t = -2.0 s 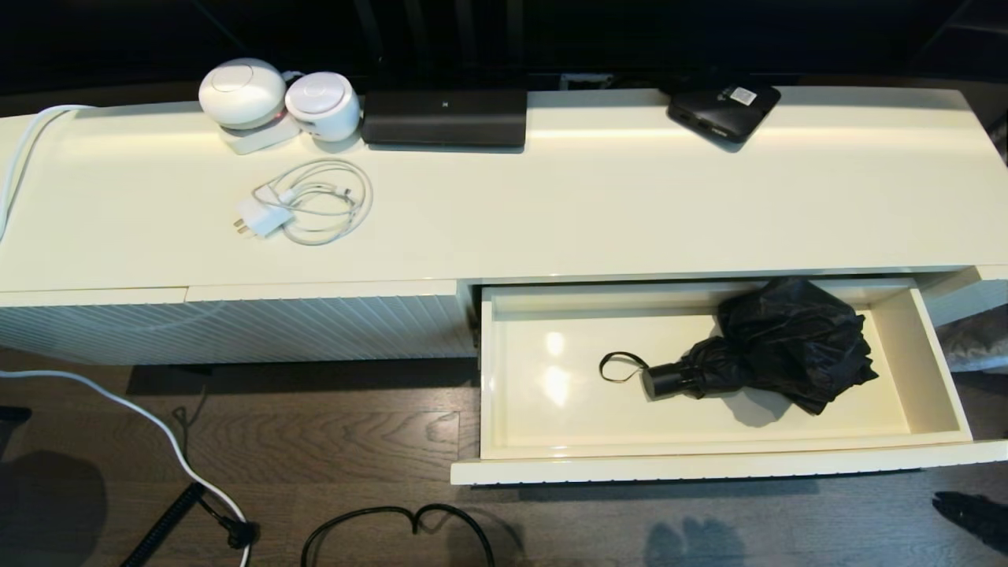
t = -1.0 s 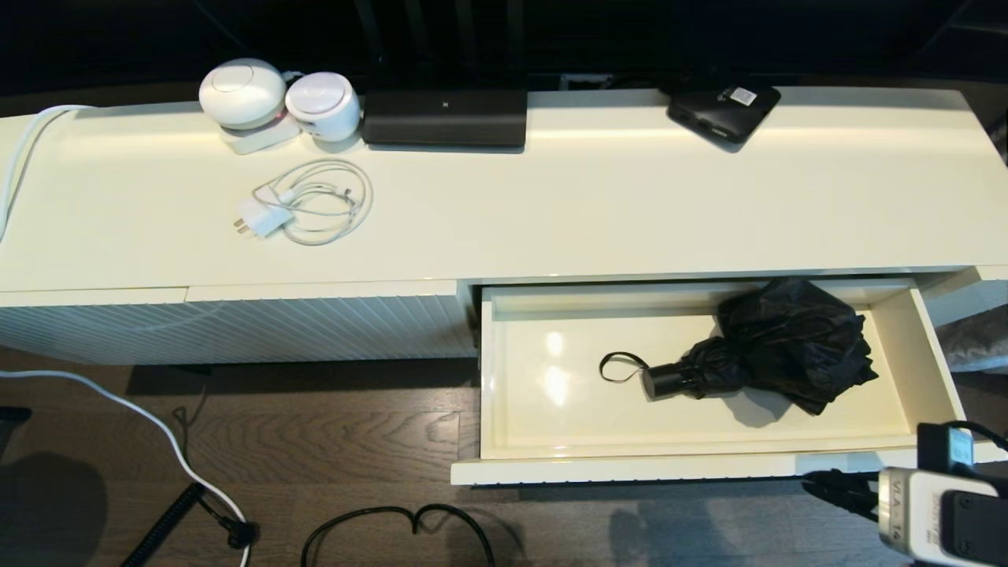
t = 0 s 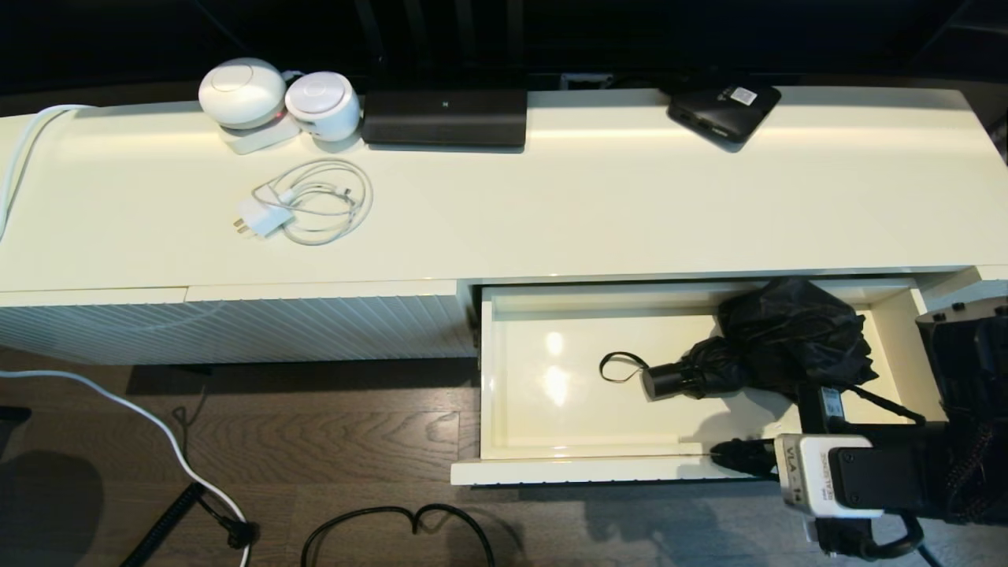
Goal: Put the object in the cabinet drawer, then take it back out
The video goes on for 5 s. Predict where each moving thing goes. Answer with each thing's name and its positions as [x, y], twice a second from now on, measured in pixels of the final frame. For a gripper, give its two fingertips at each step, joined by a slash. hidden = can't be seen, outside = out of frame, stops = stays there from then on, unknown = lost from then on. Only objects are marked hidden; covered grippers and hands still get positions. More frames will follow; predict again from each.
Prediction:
white cabinet drawer: [713, 383] [713, 383] [713, 383] [713, 383] [712, 376] [710, 360] [707, 344] [704, 327] [702, 310] [700, 297] [699, 289]
black folding umbrella: [769, 350] [769, 350] [769, 350] [769, 350] [767, 344] [763, 331] [760, 317] [756, 302] [752, 287] [749, 275] [747, 268]
robot's right gripper: [713, 460]/[713, 457] [731, 502]/[731, 500] [761, 554]/[760, 551] [761, 518]/[760, 515] [742, 495]/[742, 493] [728, 459]/[728, 457] [722, 442]/[723, 440] [719, 429]/[719, 426] [711, 390]/[712, 388] [709, 374]/[710, 372] [707, 366]/[707, 364]

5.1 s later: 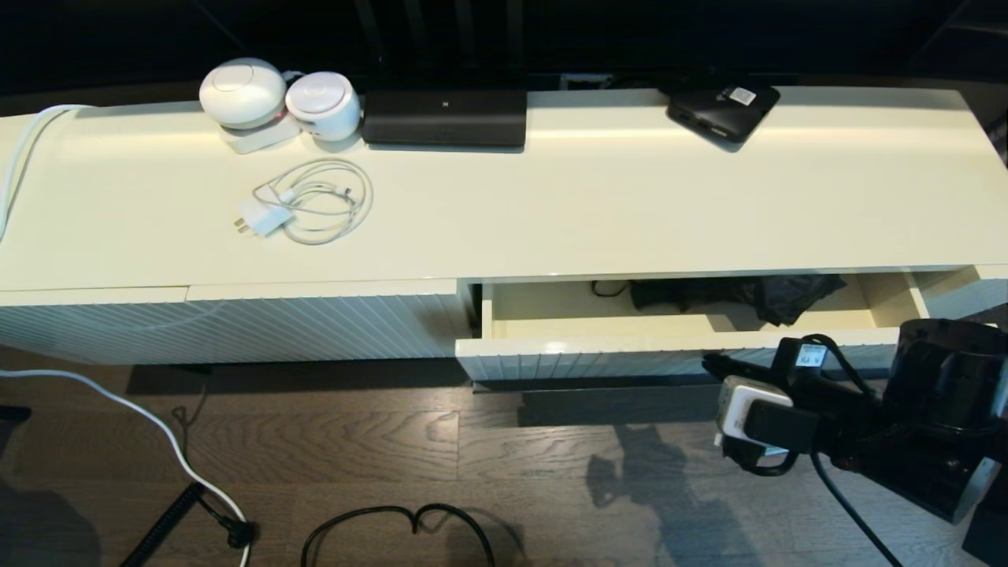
white cabinet drawer: [699, 288] [696, 274] [693, 254] [691, 244] stops
robot's right gripper: [707, 362]/[707, 360] [708, 347]/[709, 345] [701, 325]/[702, 324] [695, 312]/[696, 311] [696, 298]/[697, 296] [724, 304]/[725, 302] [858, 312]/[860, 310] outside [912, 270]/[915, 268] [810, 263]/[812, 261] [897, 290]/[898, 288]

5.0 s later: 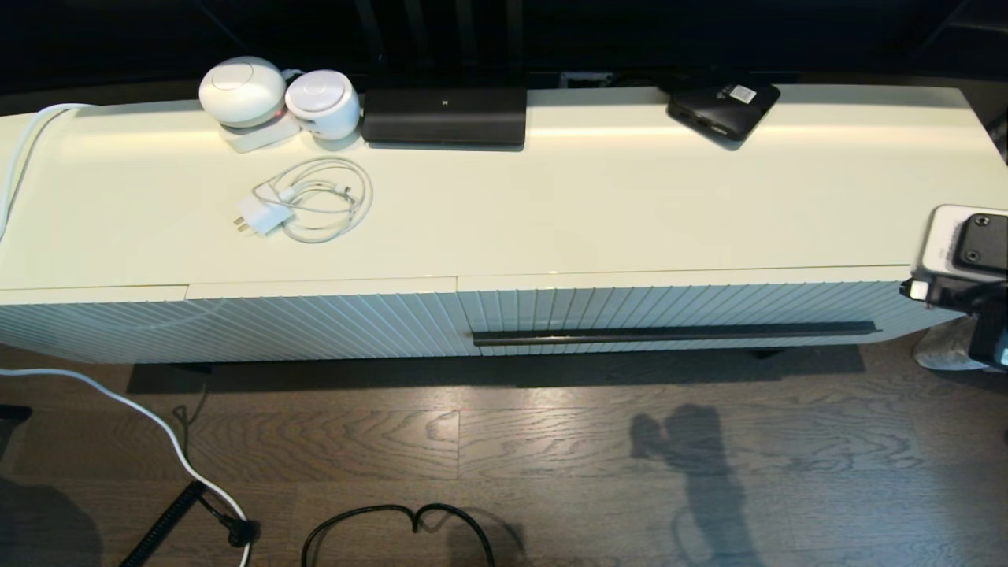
robot's right gripper: [897, 290]/[898, 288] [856, 292]/[856, 290] [810, 315]/[810, 312] [805, 353]/[805, 350] [813, 430]/[807, 381] [804, 461]/[788, 378] [759, 427]/[751, 343] [727, 426]/[729, 345] [715, 430]/[718, 352] [711, 426]/[714, 351] [705, 410]/[710, 336]

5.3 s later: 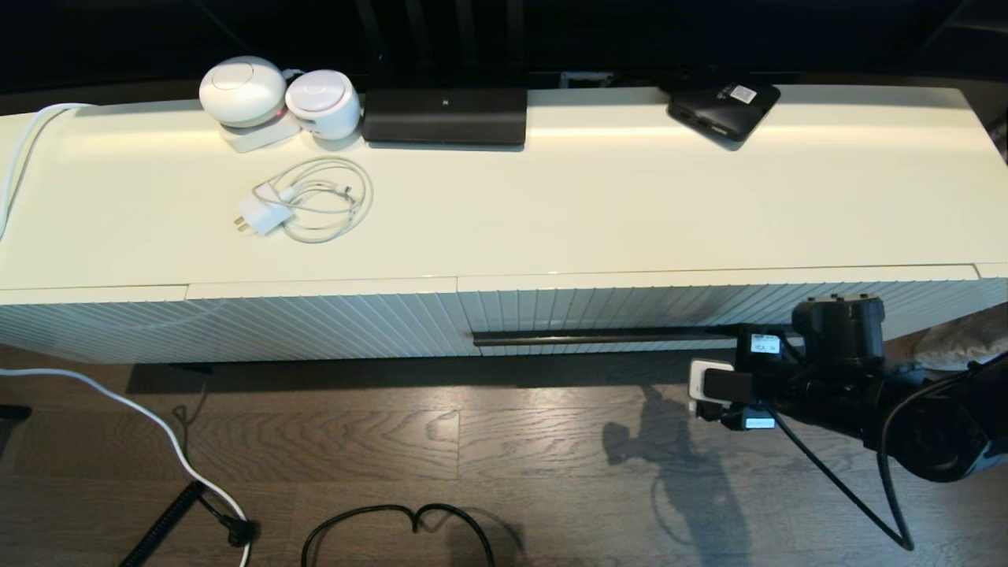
white cabinet drawer: [690, 241] [690, 241] [690, 241] [694, 260] [696, 274] stops
robot's right gripper: [698, 403]/[705, 332] [692, 404]/[698, 334] [691, 410]/[696, 340] [701, 440]/[701, 365] [709, 455]/[706, 378] [737, 458]/[733, 370] [792, 456]/[795, 356] [844, 360]/[852, 331] [791, 318]/[791, 316] [760, 308]/[760, 306] [760, 321]/[761, 319]

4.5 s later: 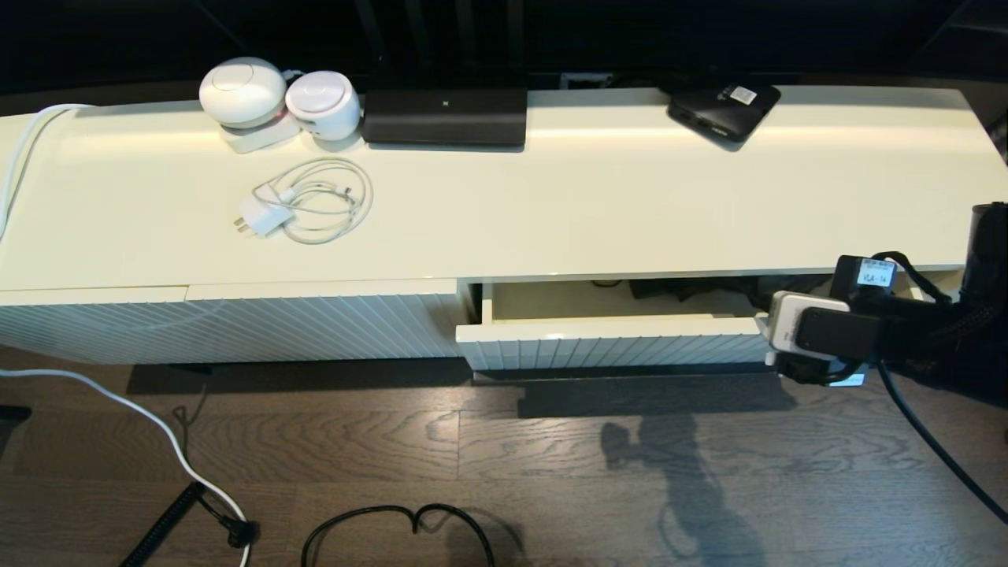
white cabinet drawer: [698, 277] [698, 279] [699, 289] [702, 309] [705, 331] [709, 352] [710, 365] [711, 370] stops
black folding umbrella: [745, 258] [745, 260] [747, 269] [751, 287] [756, 307] [761, 327] [764, 338] stops
robot's right gripper: [759, 308]/[760, 306] [761, 322]/[761, 320] [762, 330]/[762, 328] [768, 368]/[769, 366] [785, 415]/[785, 412] [799, 458]/[799, 456] [802, 480]/[802, 478] [837, 548]/[836, 546] [827, 501]/[827, 498] [867, 373]/[867, 371] [967, 334]/[968, 332]

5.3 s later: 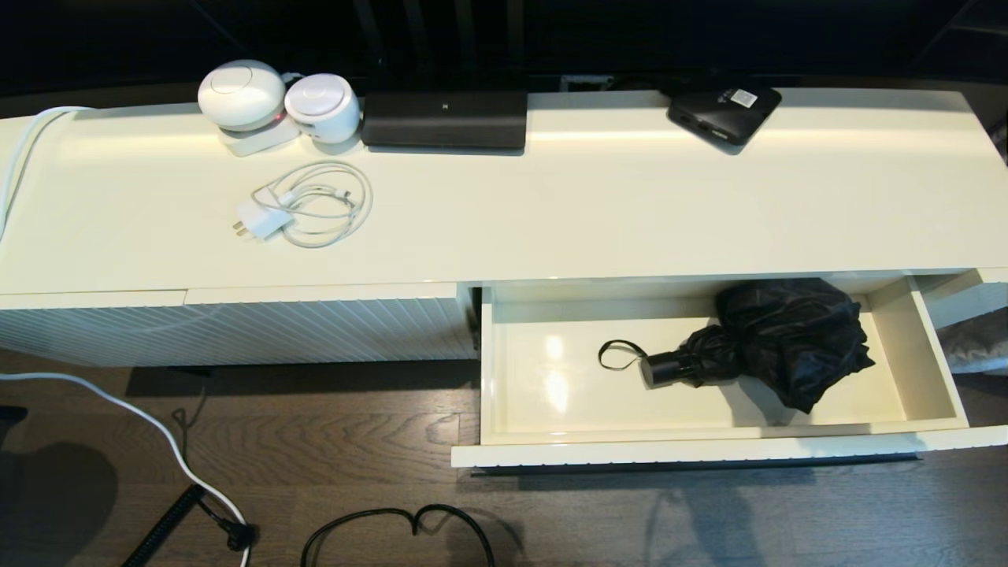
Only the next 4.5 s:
robot's right gripper: [1005, 305]/[1006, 306] [952, 351]/[955, 354] [890, 404]/[892, 406] [833, 369]/[889, 418] [803, 355]/[869, 424] [794, 333]/[858, 408] [778, 331]/[840, 405] [781, 340]/[841, 413] [791, 351]/[832, 400] [810, 376]/[812, 378]

